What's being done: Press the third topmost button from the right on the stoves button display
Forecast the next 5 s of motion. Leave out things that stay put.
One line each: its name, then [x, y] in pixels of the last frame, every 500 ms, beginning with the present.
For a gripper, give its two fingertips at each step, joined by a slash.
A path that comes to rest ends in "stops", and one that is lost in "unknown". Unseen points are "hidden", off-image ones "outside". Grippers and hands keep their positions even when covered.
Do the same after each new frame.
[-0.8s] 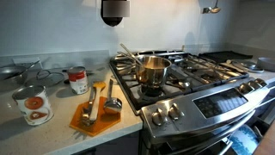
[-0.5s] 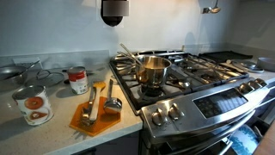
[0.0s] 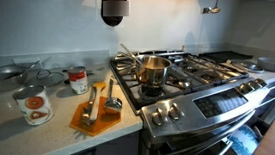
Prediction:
gripper: outside [261, 26]/[246, 25] [260, 56]/[244, 57] [266, 64]/[249, 66] [267, 68]/[251, 72] [264, 88]/[253, 91] [253, 98]/[251, 99] [245, 101]/[245, 101] [242, 105]/[241, 105] [239, 105]/[239, 105] [237, 105]/[237, 105]

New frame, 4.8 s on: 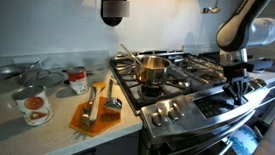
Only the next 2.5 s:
gripper: [238, 105]/[238, 105] [236, 105]/[236, 105] [236, 105]/[236, 105] [236, 105]/[236, 105] [242, 98]/[242, 98] [250, 80]/[248, 80]

